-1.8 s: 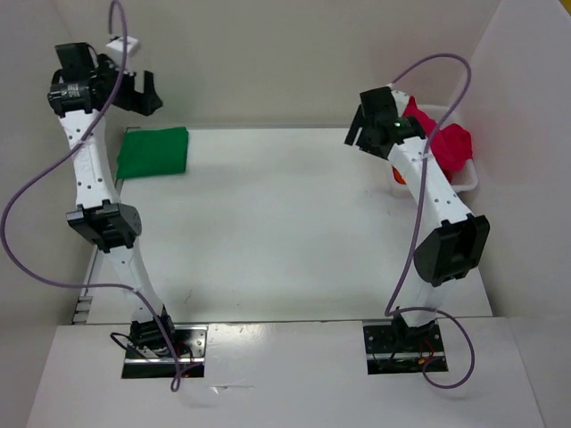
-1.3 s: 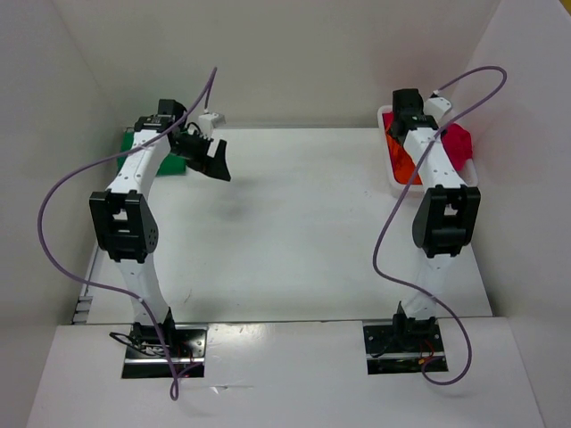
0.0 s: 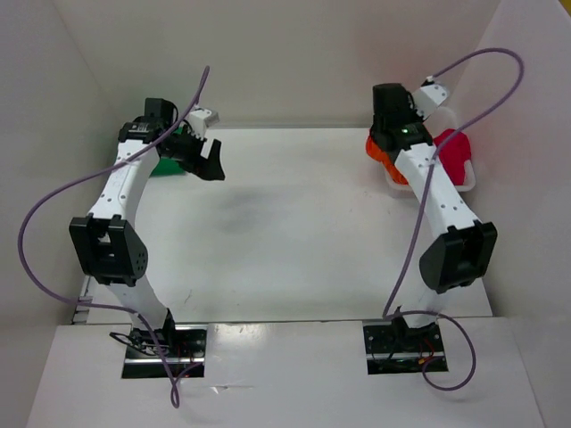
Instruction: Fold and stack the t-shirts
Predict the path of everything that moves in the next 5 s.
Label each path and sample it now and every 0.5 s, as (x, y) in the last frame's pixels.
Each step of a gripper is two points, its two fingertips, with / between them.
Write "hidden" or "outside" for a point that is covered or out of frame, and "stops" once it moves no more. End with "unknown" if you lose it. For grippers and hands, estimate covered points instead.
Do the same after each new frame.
orange t-shirt: (406, 153) (430, 122) (370, 120) (287, 166) (265, 202) (265, 202) (263, 189) (206, 162) (244, 221) (253, 234) (253, 234)
robot's left gripper: (206, 166)/(225, 177) (198, 166)/(219, 180) (184, 162)/(207, 177) (174, 159)/(199, 174) (206, 205)/(224, 224) (226, 254)/(233, 277) (237, 228)/(237, 228) (188, 72)/(188, 72) (269, 140)/(280, 159) (221, 163)/(241, 184) (169, 226)/(193, 234)
robot's right gripper: (407, 122)/(407, 122) (451, 75)/(451, 75) (384, 20)/(384, 20) (297, 113)/(332, 115) (294, 209)/(321, 208) (317, 190)/(345, 196) (321, 195)/(347, 202) (321, 193)/(346, 199) (334, 190)/(359, 199) (310, 196)/(330, 199) (244, 234)/(265, 224)

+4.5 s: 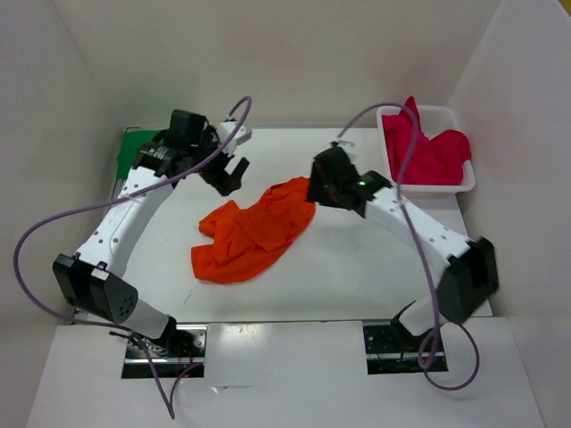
orange t-shirt: (253, 234) (253, 234) (253, 234) (260, 230) (267, 228) (268, 230) (266, 229) (272, 197) (282, 156) (276, 217) (273, 219)
robot's left gripper: (220, 163)/(241, 185) (169, 226)/(193, 234) (185, 245)/(202, 254) (196, 253)/(196, 253) (182, 236)/(182, 236) (182, 242)/(182, 242) (177, 244)/(177, 244) (158, 133)/(158, 133) (164, 180)/(164, 180) (168, 262)/(171, 263) (142, 225)/(159, 232)
robot's right gripper: (310, 196)/(330, 199) (244, 234)/(265, 224) (255, 238)/(270, 230) (276, 222)/(276, 222) (336, 245)/(352, 253) (335, 238)/(357, 248) (344, 238)/(344, 238) (349, 123)/(349, 123) (364, 183)/(364, 183) (343, 250)/(343, 250) (339, 256)/(339, 256)

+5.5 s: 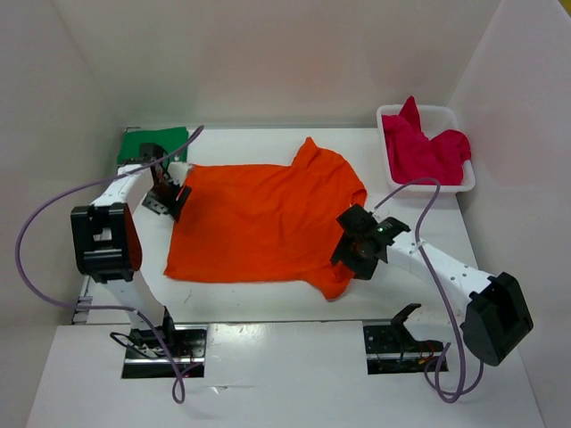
orange t-shirt: (269, 221) (269, 221) (270, 221) (270, 221) (272, 216) (275, 204) (279, 192) (281, 185) stops
robot's left gripper: (161, 213)/(178, 220) (152, 264)/(170, 274) (161, 268)/(174, 280) (163, 268)/(163, 268) (149, 239)/(169, 252) (179, 208)/(198, 222) (190, 190)/(209, 201) (183, 176)/(206, 187) (159, 230)/(184, 239) (163, 224)/(188, 231) (165, 223)/(188, 229)
robot's right gripper: (334, 265)/(353, 276) (339, 272)/(361, 288) (342, 277)/(353, 284) (343, 262)/(357, 273) (334, 235)/(336, 236) (323, 224)/(338, 227) (327, 196)/(343, 200) (329, 178)/(352, 183) (349, 249)/(371, 259) (340, 252)/(359, 263) (344, 256)/(344, 256)

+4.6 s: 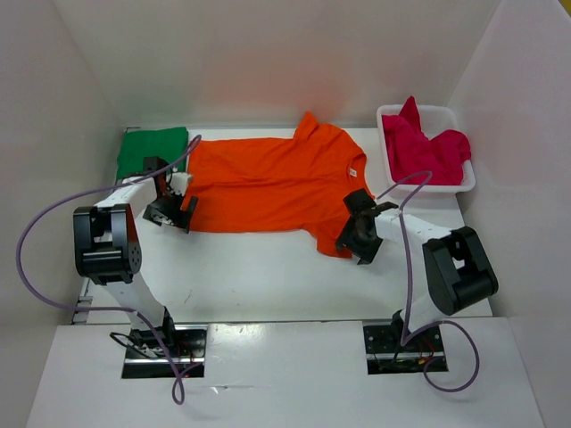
orange t-shirt: (281, 185) (281, 185) (281, 185) (278, 187) (272, 206) (271, 201) stops
robot's left gripper: (163, 224)/(187, 231) (166, 223)/(188, 228) (181, 222)/(184, 222) (180, 234)/(180, 234) (164, 251)/(164, 251) (167, 222)/(167, 222) (174, 214)/(174, 214) (172, 215)/(172, 215) (145, 200)/(157, 199) (153, 243)/(174, 244) (163, 233)/(182, 233)
robot's right gripper: (340, 252)/(358, 262) (344, 256)/(344, 256) (348, 255)/(348, 255) (355, 247)/(355, 247) (360, 261)/(360, 261) (344, 206)/(344, 206) (349, 188)/(349, 188) (345, 182)/(345, 182) (341, 164)/(351, 165) (351, 228)/(372, 236) (353, 230)/(368, 237)

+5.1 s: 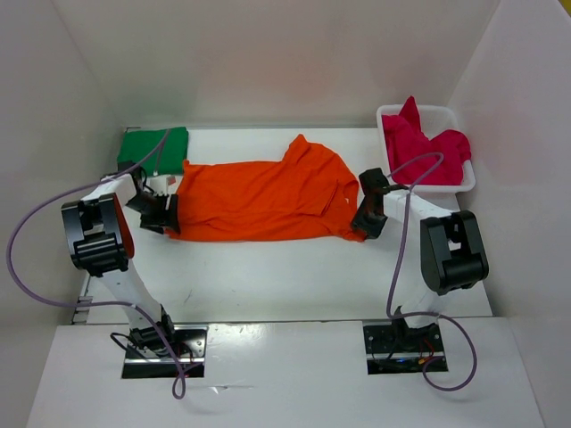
orange t-shirt: (271, 196) (269, 207) (266, 222) stops
robot's left gripper: (166, 232)/(180, 232) (175, 237)/(175, 237) (152, 262)/(161, 263) (155, 221)/(169, 231) (165, 231)/(174, 242) (169, 238)/(170, 239) (152, 216)/(173, 229) (246, 187)/(256, 213) (301, 221)/(304, 247) (317, 237)/(318, 257) (320, 237)/(321, 252)
robot's right gripper: (356, 232)/(366, 237) (365, 236)/(365, 236) (364, 249)/(364, 249) (364, 252)/(364, 252) (364, 252)/(364, 252) (364, 252)/(364, 252) (363, 253)/(366, 254) (360, 243)/(376, 252) (375, 237)/(381, 242) (381, 230)/(388, 237) (382, 229)/(389, 237)

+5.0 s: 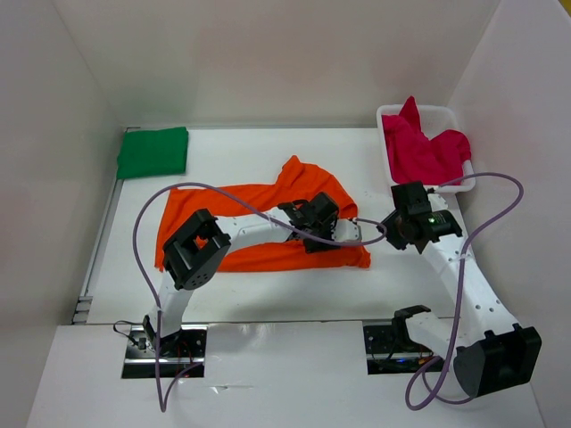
orange t-shirt: (265, 224) (265, 224) (265, 224) (265, 224) (265, 224) (265, 224) (265, 224) (265, 224) (263, 230) (260, 240) (257, 248)
robot's left gripper: (320, 238)/(321, 251) (324, 235)/(325, 246) (322, 242)/(322, 242) (305, 224)/(305, 224) (287, 208)/(294, 220) (217, 182)/(237, 200) (135, 251)/(162, 258) (150, 256)/(166, 261) (158, 260)/(158, 260) (143, 273)/(146, 275) (103, 262)/(123, 273)
robot's right gripper: (382, 230)/(389, 237) (381, 231)/(388, 238) (381, 231)/(388, 238) (381, 231)/(388, 238) (380, 230)/(388, 239) (360, 243)/(380, 259) (354, 249)/(372, 264) (358, 258)/(362, 262) (358, 262)/(358, 262) (355, 267)/(361, 270) (347, 247)/(363, 254)

